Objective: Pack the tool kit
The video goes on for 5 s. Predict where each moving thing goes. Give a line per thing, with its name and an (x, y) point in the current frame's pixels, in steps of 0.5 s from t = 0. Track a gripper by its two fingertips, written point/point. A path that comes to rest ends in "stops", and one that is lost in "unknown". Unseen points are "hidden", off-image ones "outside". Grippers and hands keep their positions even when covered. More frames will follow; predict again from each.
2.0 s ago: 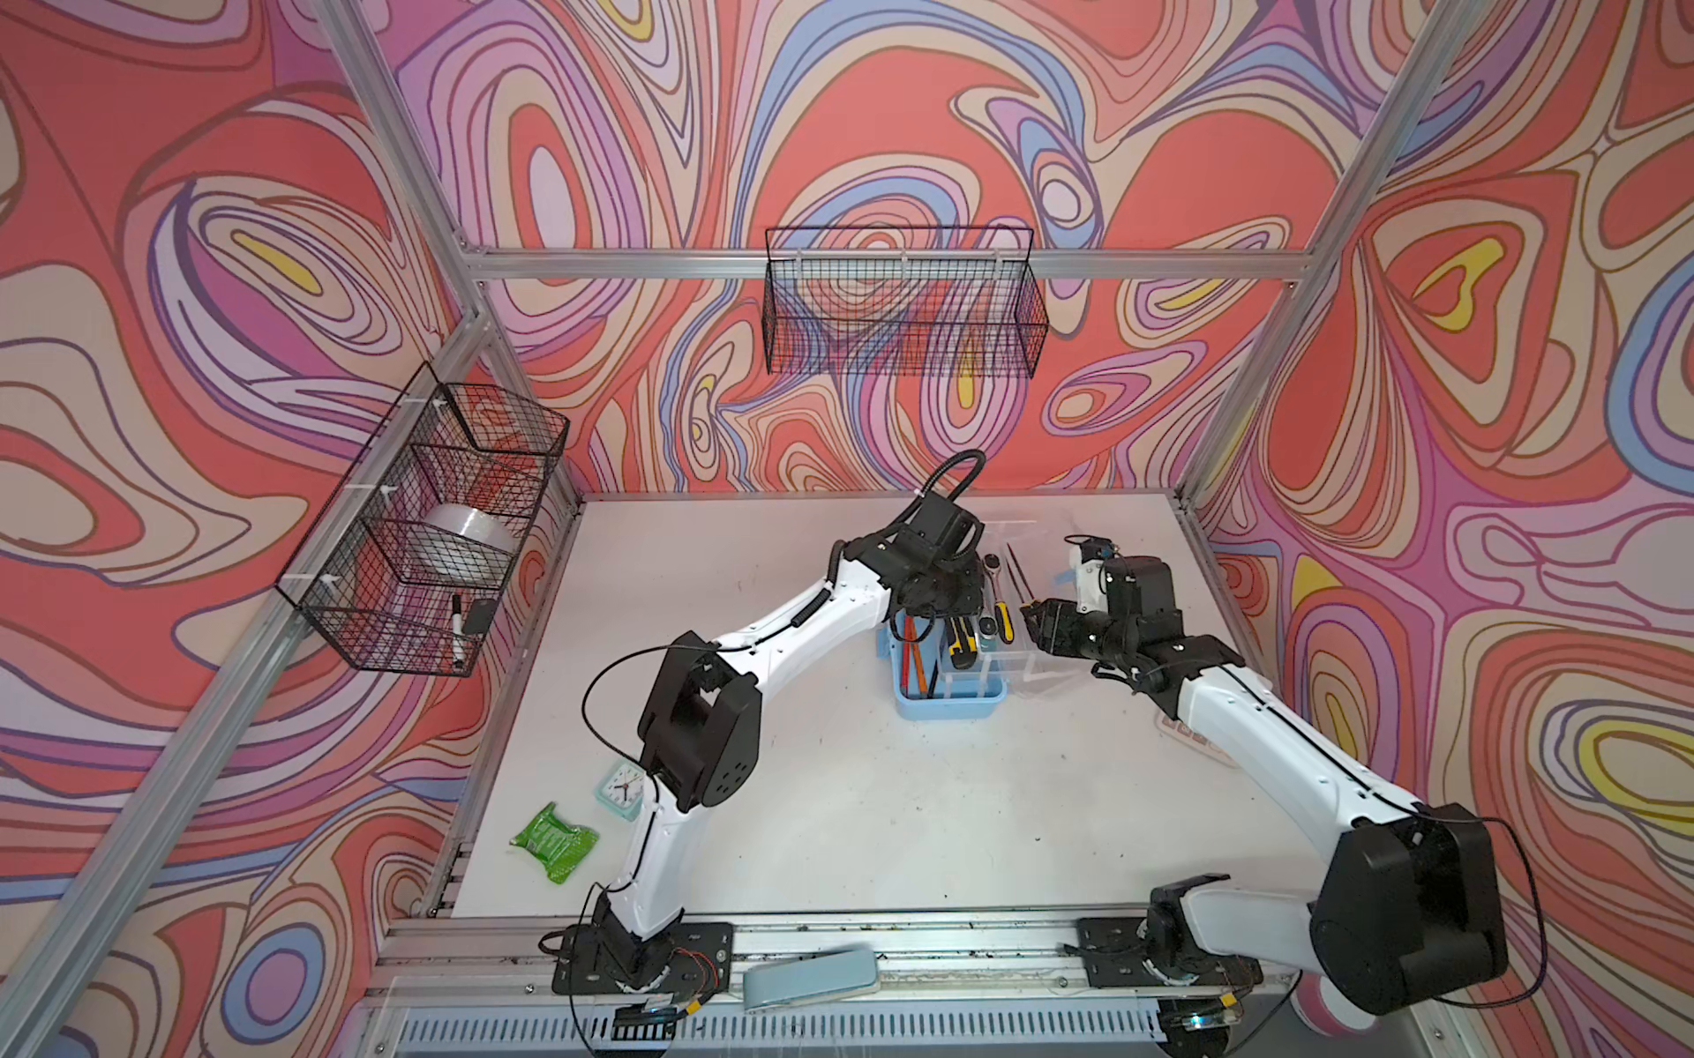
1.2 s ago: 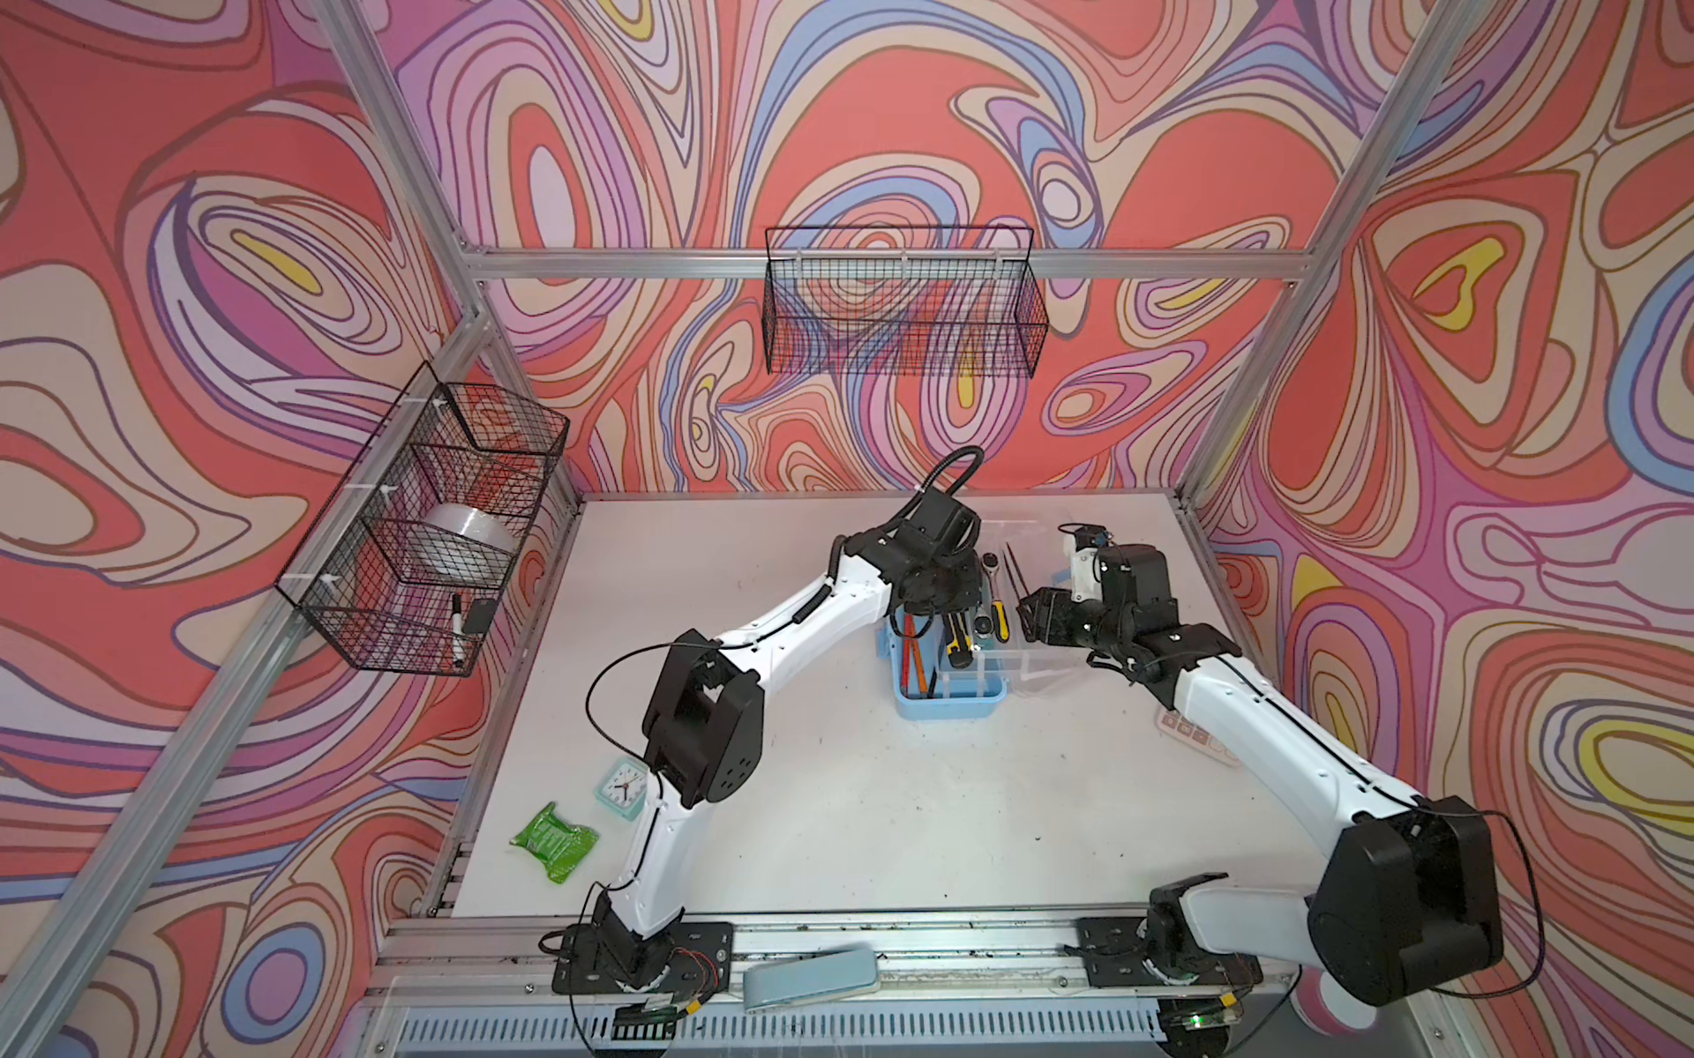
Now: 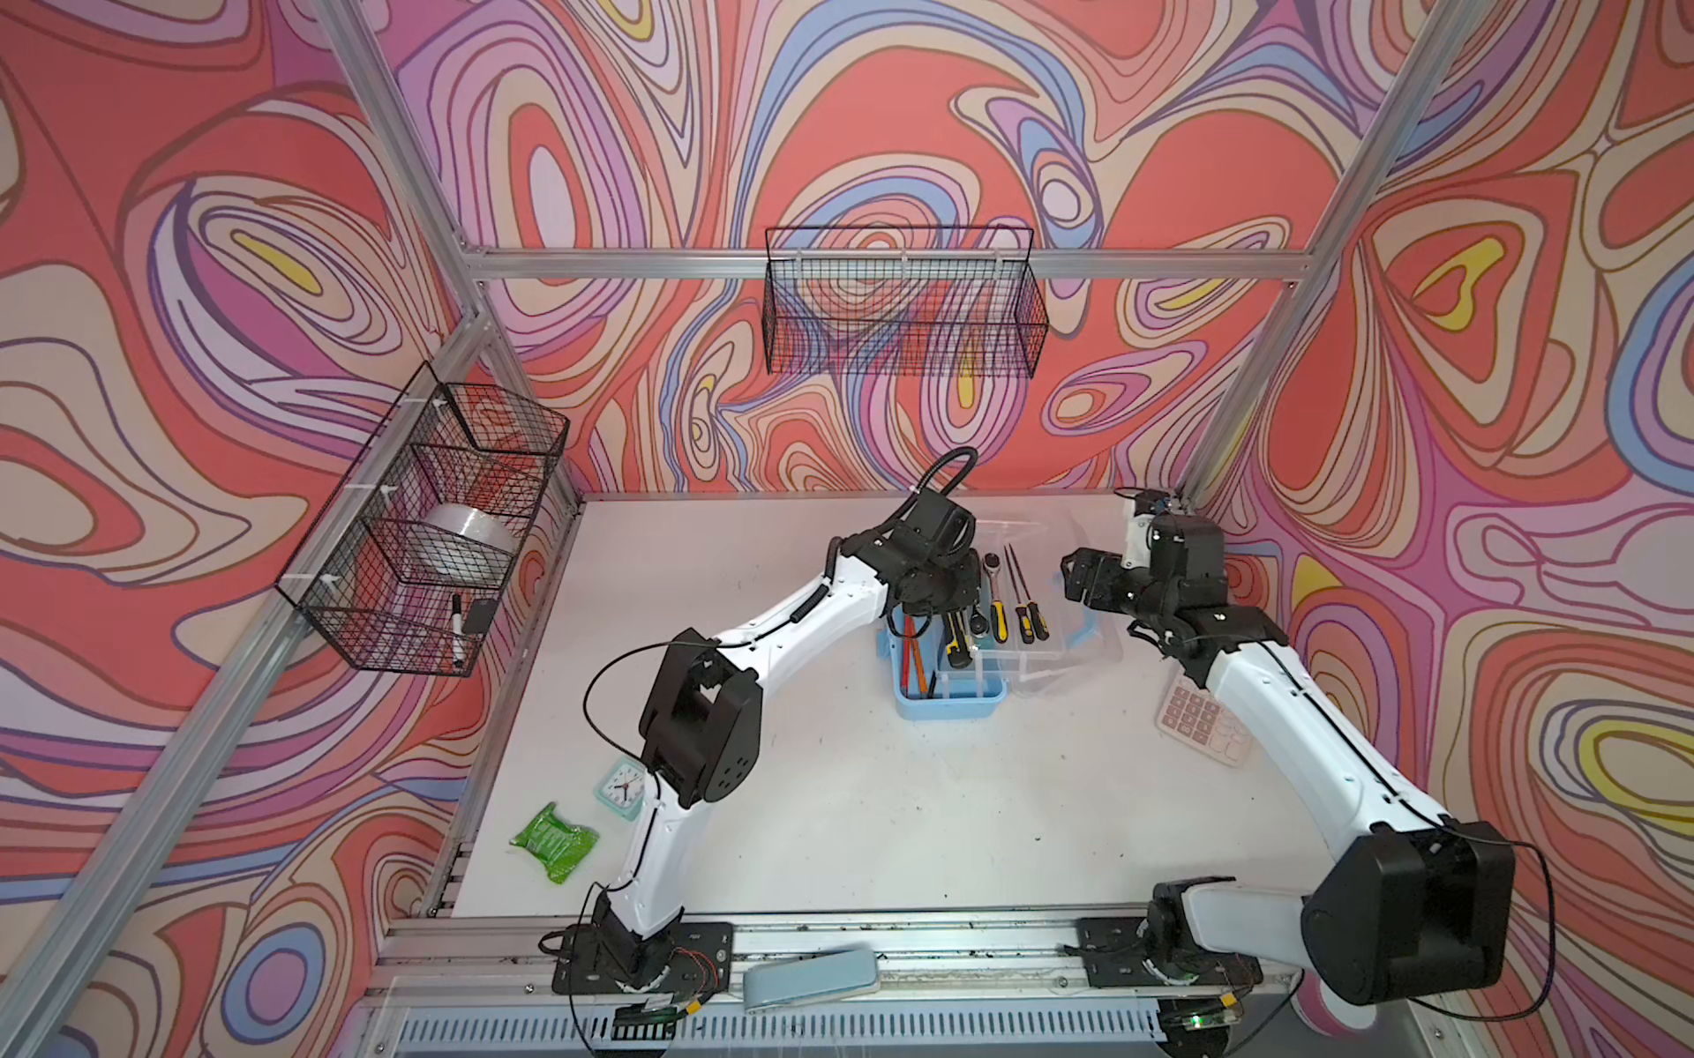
robot's left gripper: (966, 597)/(968, 596) (966, 596)/(968, 596) (966, 596)/(967, 596) (962, 596)/(964, 596) (931, 606)/(939, 604) (879, 643)/(905, 638) (869, 657)/(890, 654) (882, 664)/(902, 661) (908, 680)/(928, 680) (877, 682)/(909, 683) (856, 685)/(906, 689)
robot's right gripper: (1062, 562)/(1118, 571) (1079, 577)/(1129, 595) (1064, 589)/(1107, 609) (1061, 588)/(1093, 608) (1010, 568)/(1043, 581) (981, 573)/(1015, 583) (986, 585)/(1026, 596) (976, 598)/(1016, 609) (976, 610)/(1026, 608) (971, 595)/(1018, 586) (967, 600)/(1013, 587)

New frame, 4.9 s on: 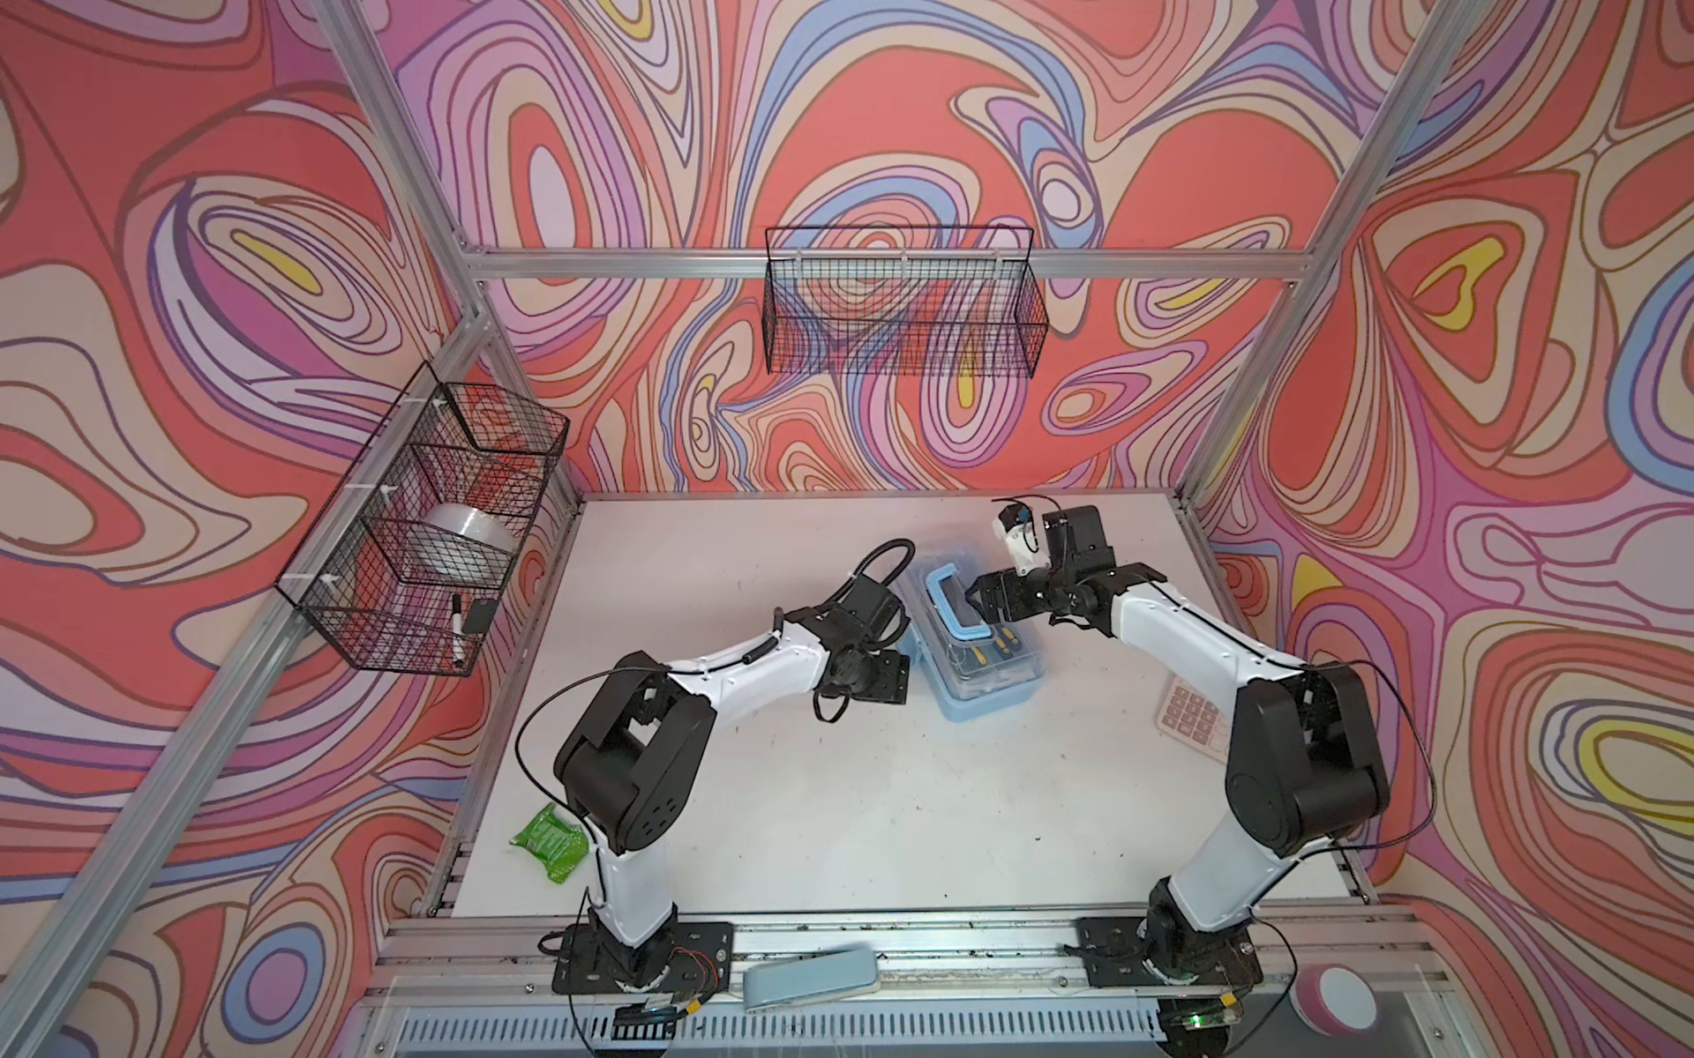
robot's left gripper: (857, 685)/(905, 689) (847, 681)/(908, 686) (849, 694)/(908, 708) (855, 698)/(913, 718) (871, 689)/(929, 710) (865, 683)/(924, 701) (858, 673)/(918, 690) (842, 658)/(904, 671) stops

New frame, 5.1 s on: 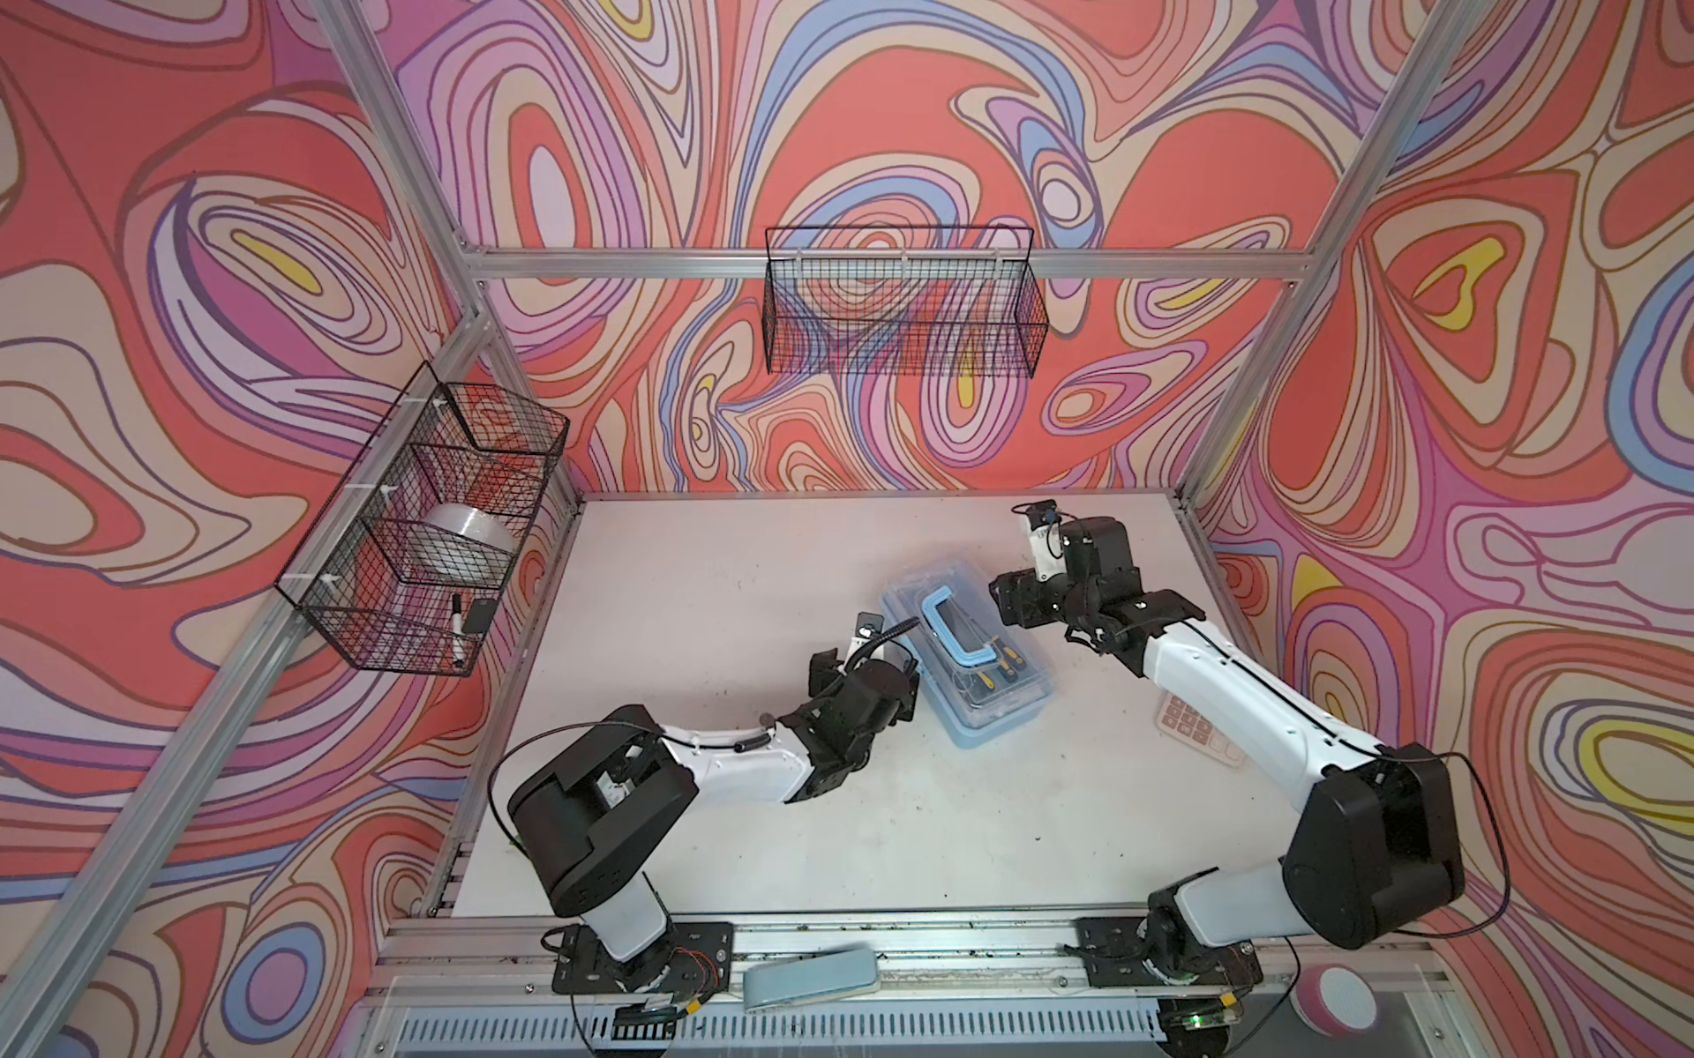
robot's right gripper: (992, 587)/(1040, 577) (991, 587)/(1026, 582) (963, 606)/(969, 605) (922, 642)/(924, 641) (919, 650)/(919, 650) stops

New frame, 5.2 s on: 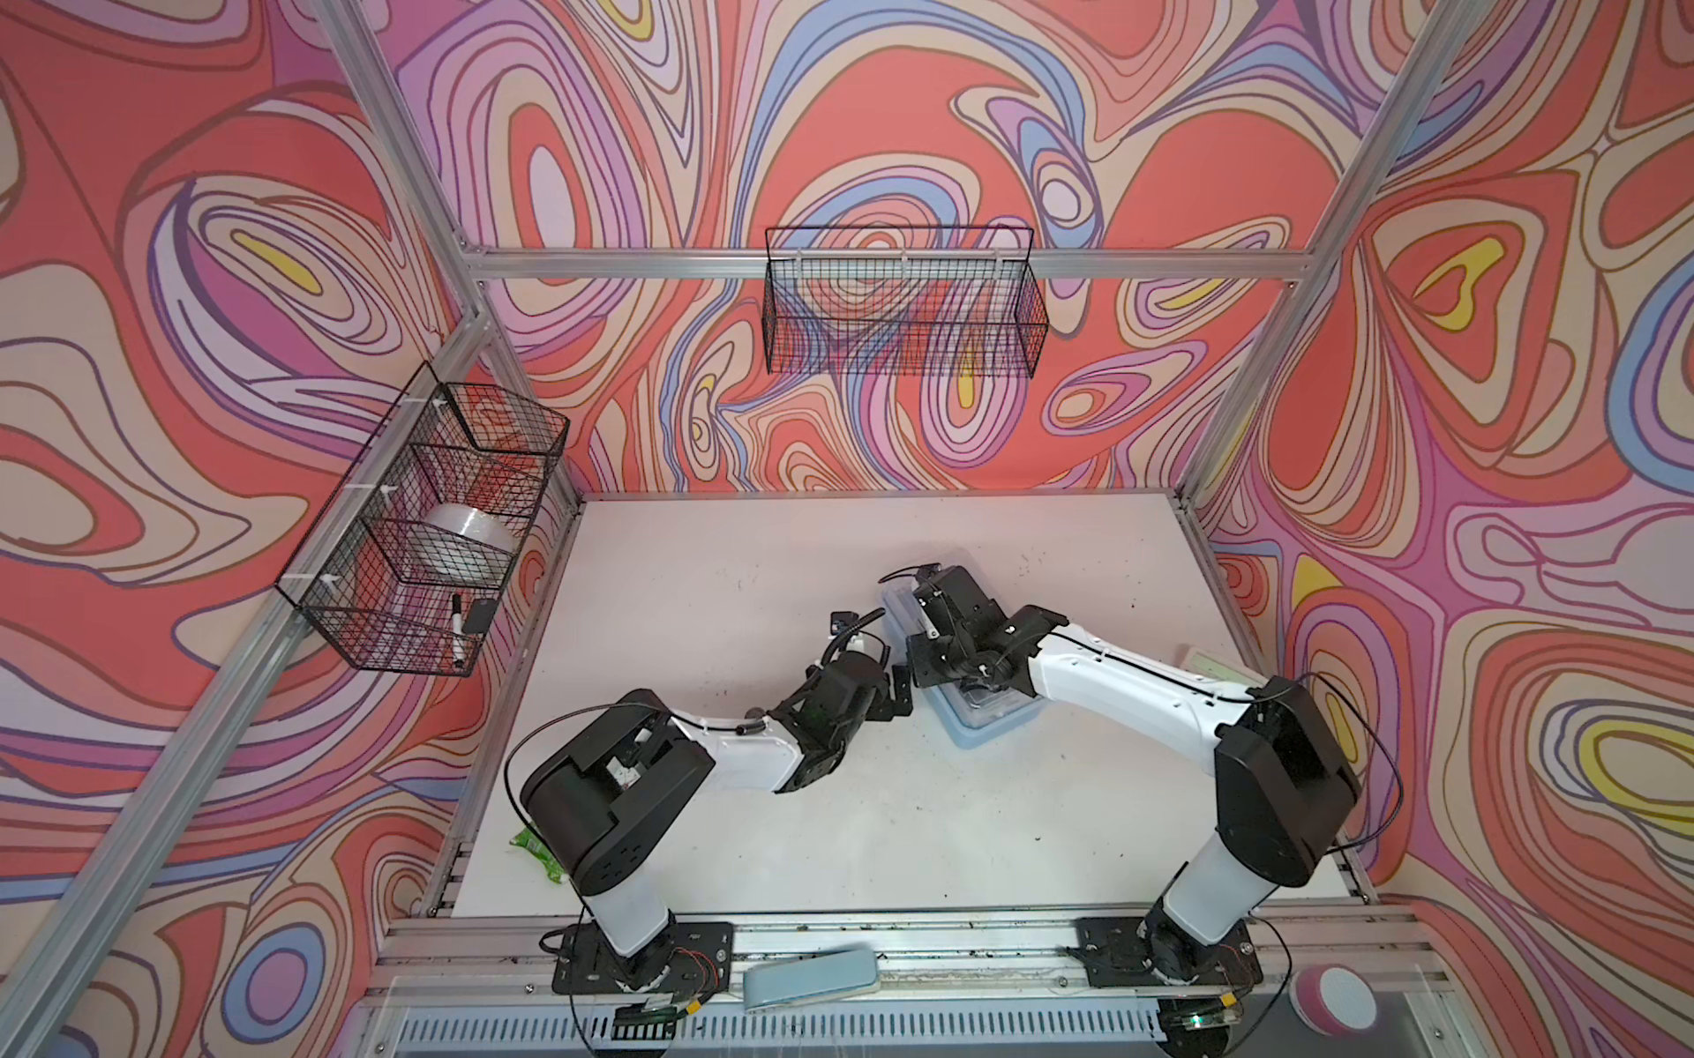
robot's right gripper: (922, 656)/(922, 656) (921, 656)/(921, 656) (932, 630)/(932, 630) (999, 617)/(1009, 618) (985, 619)/(1028, 619) (980, 617)/(1019, 616) (979, 612)/(1012, 610) (980, 610)/(1011, 609) (980, 611)/(1010, 609) (980, 611)/(1013, 611) (982, 619)/(1027, 622)

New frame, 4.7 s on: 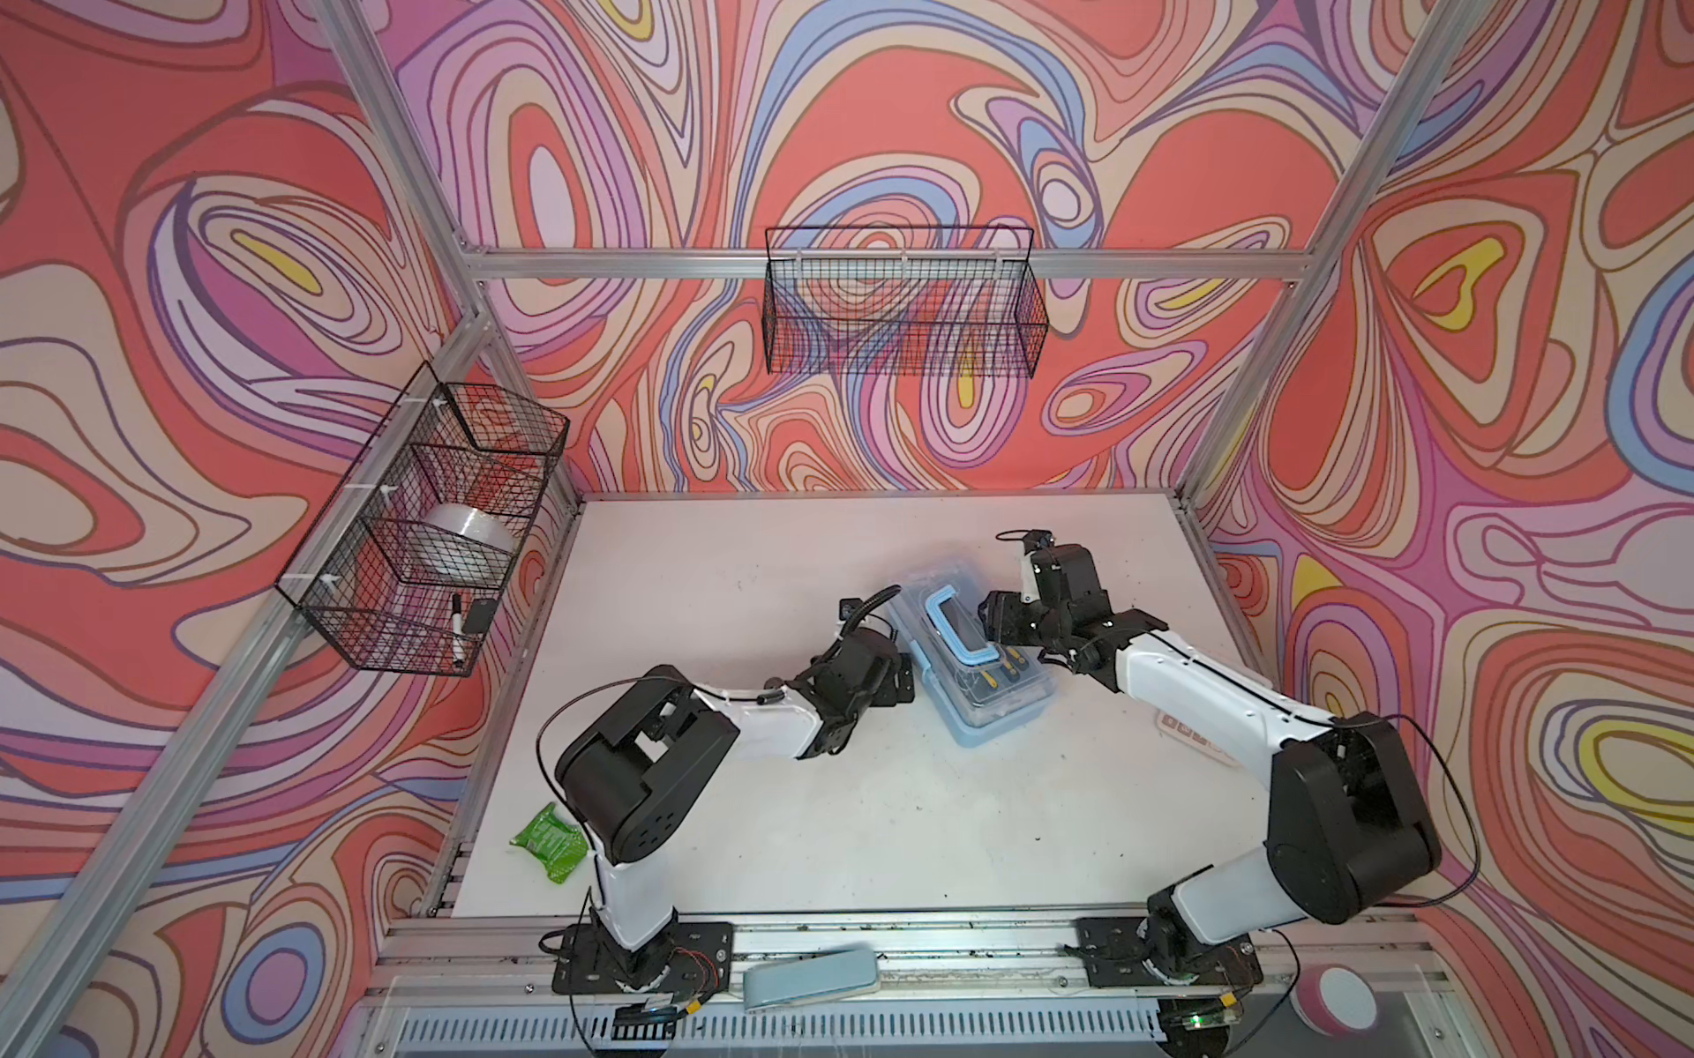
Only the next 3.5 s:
robot's left gripper: (849, 664)/(909, 662) (836, 650)/(898, 647) (773, 652)/(839, 648) (724, 656)/(792, 647) (671, 655)/(739, 639) (632, 639)/(697, 626) stops
robot's right gripper: (979, 611)/(1016, 614) (992, 608)/(1041, 610) (1104, 605)/(1170, 618) (1090, 627)/(1150, 640) (1072, 607)/(1131, 615) stops

